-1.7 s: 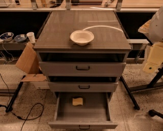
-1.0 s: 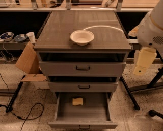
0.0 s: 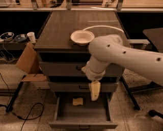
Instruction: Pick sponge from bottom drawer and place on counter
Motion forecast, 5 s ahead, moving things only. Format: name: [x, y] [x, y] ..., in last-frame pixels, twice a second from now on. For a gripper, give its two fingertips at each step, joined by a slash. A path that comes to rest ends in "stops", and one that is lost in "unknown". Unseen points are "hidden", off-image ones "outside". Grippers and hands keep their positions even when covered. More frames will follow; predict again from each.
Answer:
robot gripper: [94, 100]/[82, 69] [87, 110]/[72, 84] [82, 113]/[67, 89] [79, 113]/[64, 90] [73, 113]/[60, 91] [68, 112]/[56, 92] [66, 113]/[55, 94] [66, 113]/[56, 95] [68, 115]/[58, 96] [70, 117]/[60, 98] [71, 117]/[63, 98]

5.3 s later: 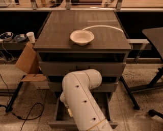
robot gripper: [72, 117]/[64, 99] [73, 116]/[68, 98] [76, 114]/[72, 97] [78, 113]/[74, 96] [77, 112]/[75, 95] [77, 109]/[75, 97] [77, 106]/[76, 99] [77, 106]/[76, 99] [76, 107]/[75, 100] [76, 108]/[75, 101] [76, 109]/[75, 102]

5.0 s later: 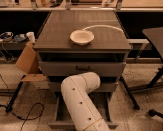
yellow sponge: hidden [79, 110] [81, 111] [86, 113] [92, 113] [100, 110] [106, 103] hidden hidden hidden hidden
robot gripper: [76, 109]/[75, 102] [78, 111]/[77, 105] [81, 113]/[80, 107] [85, 115]/[84, 108] [91, 115]/[91, 108] [98, 113]/[98, 105] [104, 106]/[104, 97] [107, 98]/[107, 90] [111, 89]/[111, 80] [114, 78]/[114, 69] [114, 64]/[114, 55]

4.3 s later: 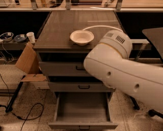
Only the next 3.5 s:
yellow sponge: hidden hidden hidden [117, 41] [115, 38] [114, 36] [113, 37] [113, 37]
robot gripper: [114, 83]/[114, 74] [114, 69]/[114, 60] [114, 54]/[114, 46] [114, 43]/[114, 36] [112, 39]/[112, 33] [112, 37]/[112, 31] [111, 38]/[112, 32] [112, 42]/[112, 30]

